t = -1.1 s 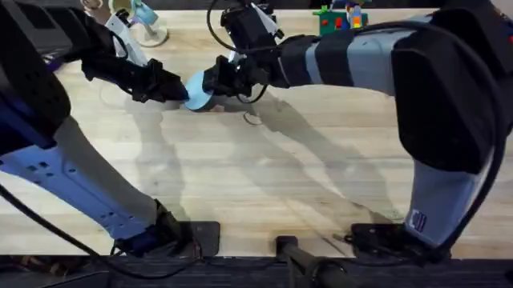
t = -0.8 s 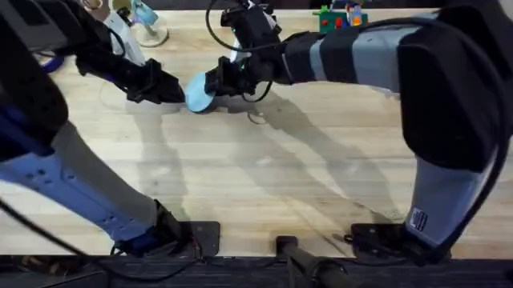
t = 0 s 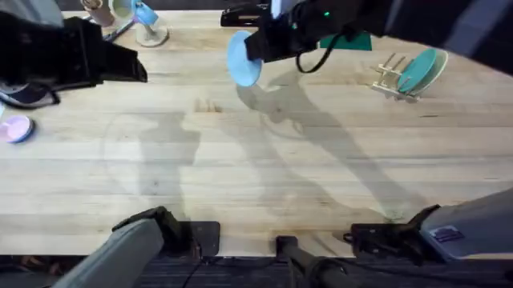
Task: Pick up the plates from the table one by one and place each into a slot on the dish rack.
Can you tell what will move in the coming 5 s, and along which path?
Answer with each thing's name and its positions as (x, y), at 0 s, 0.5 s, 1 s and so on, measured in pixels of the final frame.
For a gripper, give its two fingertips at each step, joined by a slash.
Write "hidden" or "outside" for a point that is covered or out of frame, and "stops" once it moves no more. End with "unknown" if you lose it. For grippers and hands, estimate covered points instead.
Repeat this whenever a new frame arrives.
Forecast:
light blue plate: (244, 58) (281, 44) (317, 30) (353, 16) (384, 17) (415, 17) (439, 19) (443, 28) (456, 35) (462, 39) (464, 41)
robot's left gripper: (141, 74)/(141, 74) (127, 91)/(127, 91) (98, 95)/(154, 90) (98, 95)/(154, 90) (98, 95)/(154, 90) (98, 95)/(155, 90) (98, 95)/(155, 90) (114, 132)/(167, 124) stops
robot's right gripper: (254, 56)/(254, 56) (307, 42)/(307, 42) (363, 15)/(363, 15) (370, 11)/(370, 11) (382, 7)/(382, 7) outside (464, 4)/(464, 4) (468, 12)/(468, 12) (484, 20)/(484, 20) (489, 25)/(489, 25) (489, 26)/(489, 26)

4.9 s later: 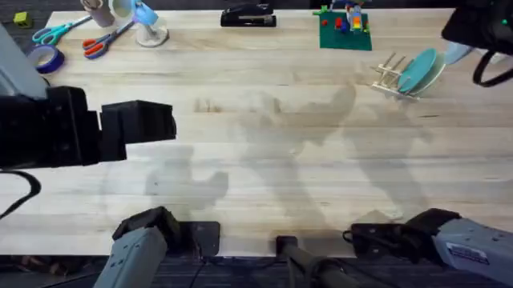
light blue plate: (465, 40) (461, 44) (457, 47) (437, 59) (423, 64) (419, 59) (415, 57) (410, 59) (406, 62) (403, 65) (402, 67)
robot's right gripper: (491, 26)/(491, 26) (494, 27)/(494, 27) (478, 34)/(478, 34) (445, 47)/(445, 47) (436, 53)/(436, 53) (430, 51)/(430, 51) (428, 47)/(428, 47) (427, 48)/(427, 48) (417, 55)/(417, 55) (417, 55)/(417, 55) (413, 60)/(413, 60)

